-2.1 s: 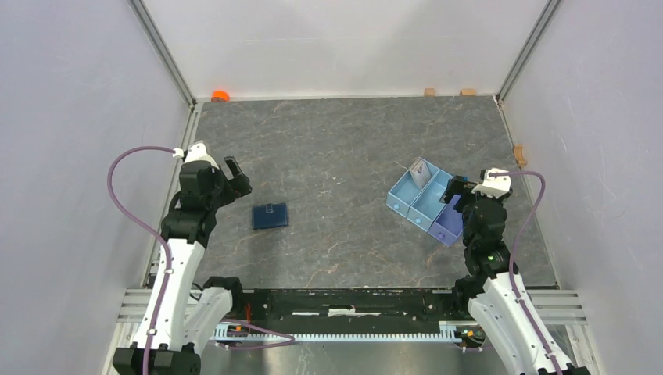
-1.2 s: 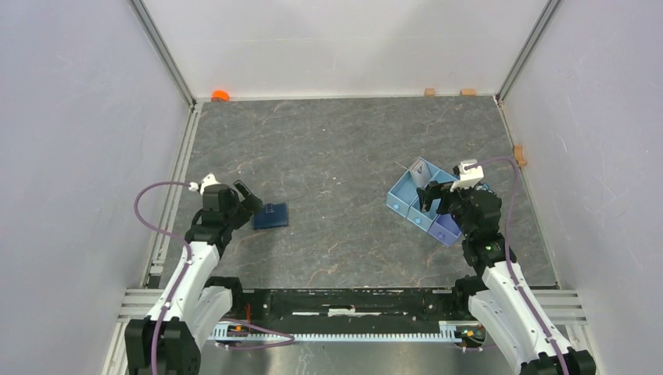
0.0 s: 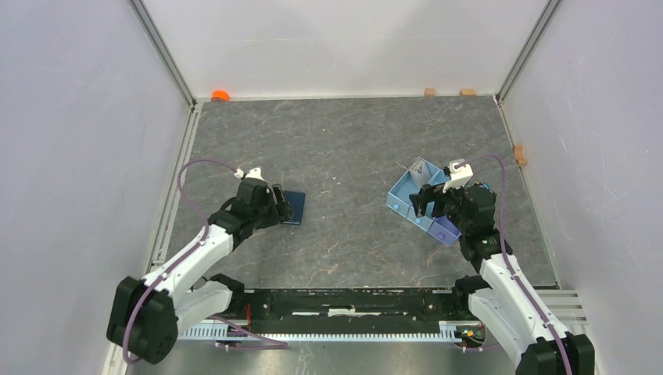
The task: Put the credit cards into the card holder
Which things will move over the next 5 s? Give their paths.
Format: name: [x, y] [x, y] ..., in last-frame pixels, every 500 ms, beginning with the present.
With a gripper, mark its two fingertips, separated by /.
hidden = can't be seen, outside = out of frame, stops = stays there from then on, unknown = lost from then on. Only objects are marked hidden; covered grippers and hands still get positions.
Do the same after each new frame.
dark blue card holder: [292, 207] [295, 205] [291, 196] [284, 195] [295, 215] [299, 224] [299, 224] [303, 226] [310, 230] stops
robot's left gripper: [273, 217]/[292, 211] [276, 219]/[291, 213] [288, 210]/[288, 210] [274, 199]/[274, 199] [305, 226]/[315, 228] [286, 205]/[310, 204] [285, 215]/[301, 212] [312, 208]/[324, 209] [287, 203]/[305, 201] [286, 227]/[298, 224] [291, 233]/[295, 232]
robot's right gripper: [411, 195]/[435, 187] [410, 195]/[434, 187] [410, 195]/[434, 187] [409, 196]/[433, 188] [409, 195]/[433, 187] [376, 198]/[394, 187] [335, 211]/[348, 198] [346, 218]/[359, 205] [335, 228]/[345, 219] [314, 231]/[320, 228] [310, 235]/[315, 234]

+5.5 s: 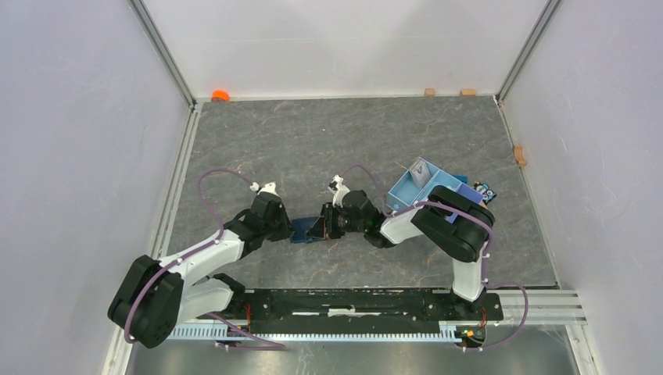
dark blue card holder: [308, 230] [308, 230] [314, 238] [333, 249] [346, 250] [351, 247] stops
robot's left gripper: [293, 230]/[294, 230] [293, 230]/[294, 229] [289, 234]/[296, 232] [306, 234]/[320, 235] [327, 244]/[340, 250] [330, 249]/[344, 260] [330, 245]/[343, 255] [332, 242]/[343, 250] [335, 241]/[344, 249] [338, 242]/[344, 248] [347, 244]/[347, 244]
robot's right gripper: [307, 234]/[310, 233] [302, 233]/[302, 233] [309, 241]/[309, 241] [338, 251]/[338, 251] [347, 245]/[347, 245] stops

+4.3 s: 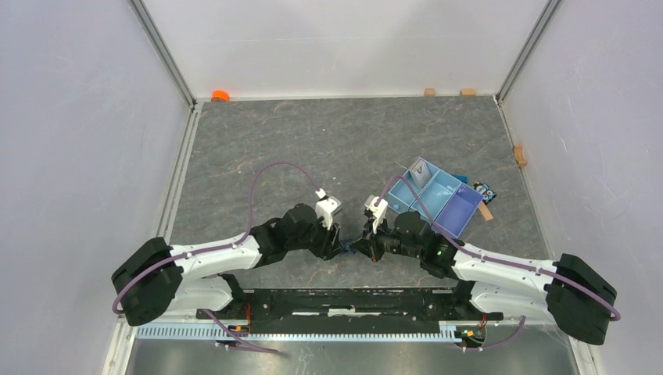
dark blue card holder: [350, 246] [352, 245] [357, 242] [351, 227] [331, 220] stops
robot's left gripper: [336, 242]/[344, 249] [343, 243]/[346, 246] [346, 240]/[346, 240] [325, 228]/[325, 228] [318, 236]/[318, 236] [318, 234]/[318, 234] [318, 233]/[318, 233] [318, 233]/[318, 233] [316, 234]/[316, 234] [311, 233]/[314, 233] [313, 227]/[327, 226]
robot's right gripper: [349, 245]/[349, 245] [349, 246]/[349, 246] [353, 251]/[353, 251] [372, 252]/[381, 245] [358, 237]/[370, 231] [325, 221]/[340, 213] [322, 228]/[338, 221] [321, 228]/[335, 222] [324, 226]/[335, 222] [337, 227]/[342, 226] [339, 228]/[342, 226]

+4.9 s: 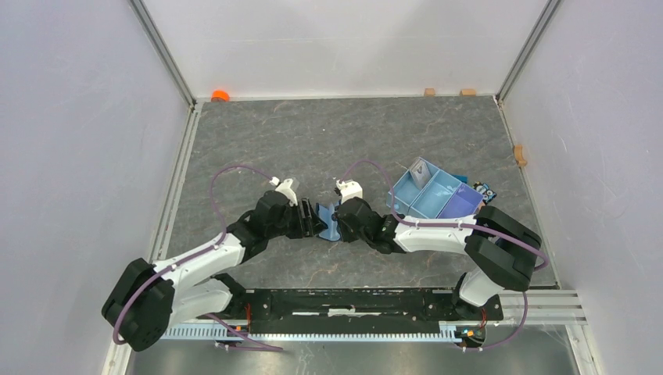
robot's right gripper: [339, 228]/[342, 226] [343, 228]/[347, 227] [359, 222]/[369, 219] [325, 230]/[330, 227] [336, 225]/[340, 223] [356, 205]/[374, 197] [396, 168]/[425, 169] [398, 160]/[425, 165] [399, 167]/[424, 173] [400, 163]/[421, 168] [402, 162]/[418, 166]

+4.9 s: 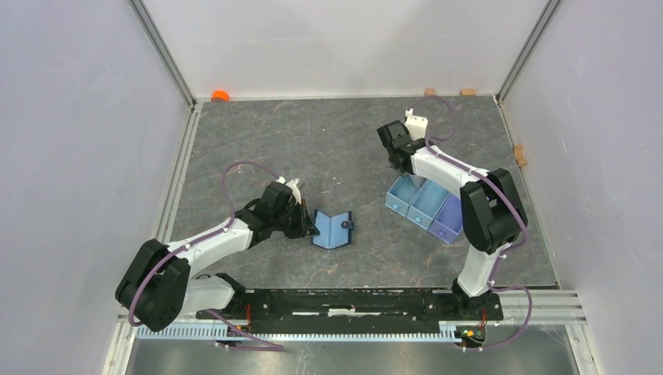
silver credit card: [417, 176] [417, 175] [416, 175] [416, 174] [410, 173] [401, 172] [395, 171] hidden [387, 169] hidden hidden
blue three-compartment tray: [430, 199] [430, 199] [430, 199] [429, 198] [425, 195] [419, 191] [415, 189] [414, 184] [413, 182] stops
robot's right gripper: [402, 162]/[419, 166] [403, 160]/[420, 164] [402, 166]/[425, 172] [401, 165]/[423, 171] [399, 157]/[419, 163] [388, 159]/[409, 163] [377, 164]/[401, 166] [368, 162]/[392, 162] [365, 157]/[387, 157] [366, 153]/[382, 153] [371, 151]/[377, 151]

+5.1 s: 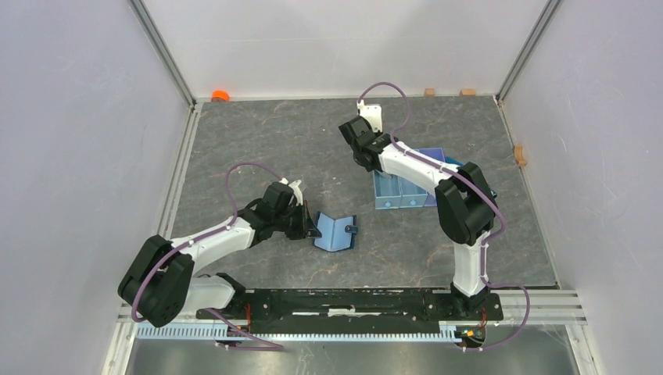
dark blue card holder: [335, 232] [335, 232] [337, 233] [336, 234] [334, 232] [333, 236] [332, 237] [331, 237] [333, 238] [345, 245] [346, 245]
silver credit card: hidden hidden hidden [351, 221] [345, 228] [346, 231] [340, 230] [336, 229] [339, 230] [347, 236] [346, 239]
robot's left gripper: [320, 235]/[320, 235] [319, 235]/[319, 235] [312, 233]/[320, 233] [312, 232]/[319, 231] [317, 234]/[317, 234] [312, 238]/[313, 238] [310, 238]/[311, 238] [306, 226]/[320, 225] [322, 238]/[328, 237] [328, 238]/[336, 239] [336, 242]/[342, 244]
robot's right gripper: [373, 151]/[377, 151] [380, 142]/[380, 142] [374, 160]/[374, 160] [350, 216]/[350, 216] [343, 223]/[343, 223] [344, 226]/[344, 226] [335, 224]/[335, 224] [337, 222]/[337, 222] [338, 222]/[338, 222] [343, 234]/[343, 234] [340, 238]/[340, 238]

